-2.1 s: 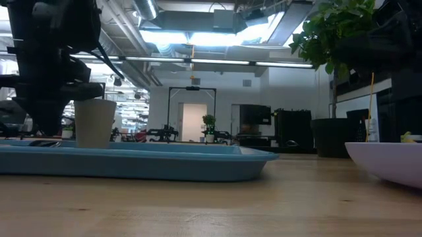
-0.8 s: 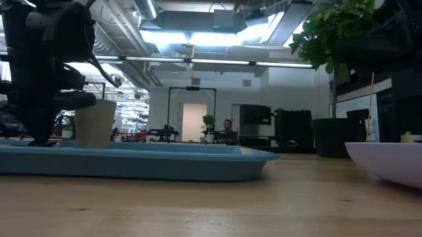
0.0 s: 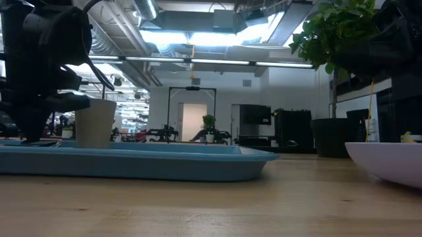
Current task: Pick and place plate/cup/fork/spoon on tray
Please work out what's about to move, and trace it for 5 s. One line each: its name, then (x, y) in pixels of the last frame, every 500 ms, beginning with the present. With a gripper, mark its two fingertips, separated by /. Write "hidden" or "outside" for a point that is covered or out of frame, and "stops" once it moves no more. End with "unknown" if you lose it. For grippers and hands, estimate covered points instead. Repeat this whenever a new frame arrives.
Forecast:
robot's left gripper: (34, 139)/(34, 139) (28, 140)/(28, 140) (36, 138)/(36, 138) (19, 130)/(19, 130) outside outside outside (3, 144)/(3, 144) (8, 147)/(8, 147) (9, 150)/(9, 150) outside

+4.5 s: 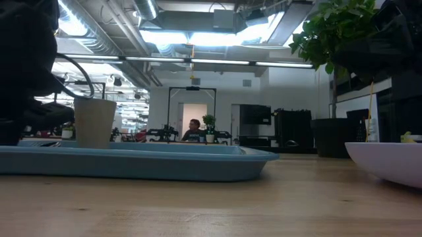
metal fork: (38, 145) (36, 145) (35, 145) (33, 145) (33, 145) (32, 145) (28, 145) stops
robot's left gripper: (9, 150)/(9, 150) outside outside (1, 114)/(1, 114) outside outside outside outside outside outside outside

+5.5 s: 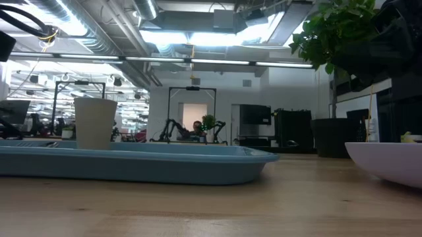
robot's left gripper: outside outside outside outside (26, 168)/(26, 168) (71, 138)/(71, 138) (113, 16)/(113, 16) (7, 175)/(7, 175) (94, 174)/(94, 174) (112, 170)/(112, 170) (116, 160)/(116, 160)

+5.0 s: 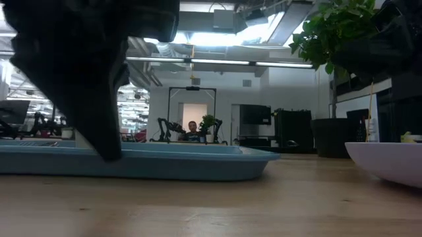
robot's left gripper: (116, 160)/(116, 160) (96, 57)/(96, 57) outside outside outside (48, 5)/(48, 5) (82, 43)/(82, 43) (88, 47)/(88, 47) stops
robot's right gripper: (340, 51)/(332, 59) (340, 49)/(331, 57) (340, 50)/(331, 56) (339, 43)/(331, 50) (340, 25)/(331, 33) outside/(337, 3) outside (338, 12)/(332, 24) (417, 102)/(407, 107) outside outside

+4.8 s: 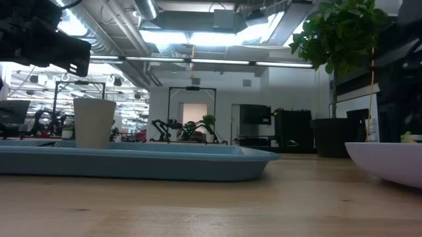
lavender plate: (404, 163) (389, 153) hidden (206, 26) (172, 85) (148, 121) (141, 128) (139, 132) (134, 141) stops
robot's right gripper: outside outside outside (264, 31)/(264, 31) (225, 97)/(225, 97) (195, 110)/(197, 111) (196, 112)/(199, 113) (195, 108)/(198, 110) (205, 129)/(206, 129) (192, 138)/(193, 138) (213, 58)/(213, 60)

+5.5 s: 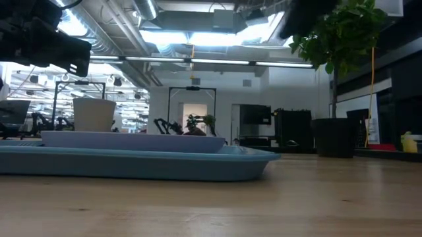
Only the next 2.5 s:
robot's right gripper: (273, 43)/(273, 44) (334, 53)/(333, 54) (370, 37)/(367, 38) (360, 48)/(357, 49) (345, 59)/(343, 60) (344, 59)/(342, 60)

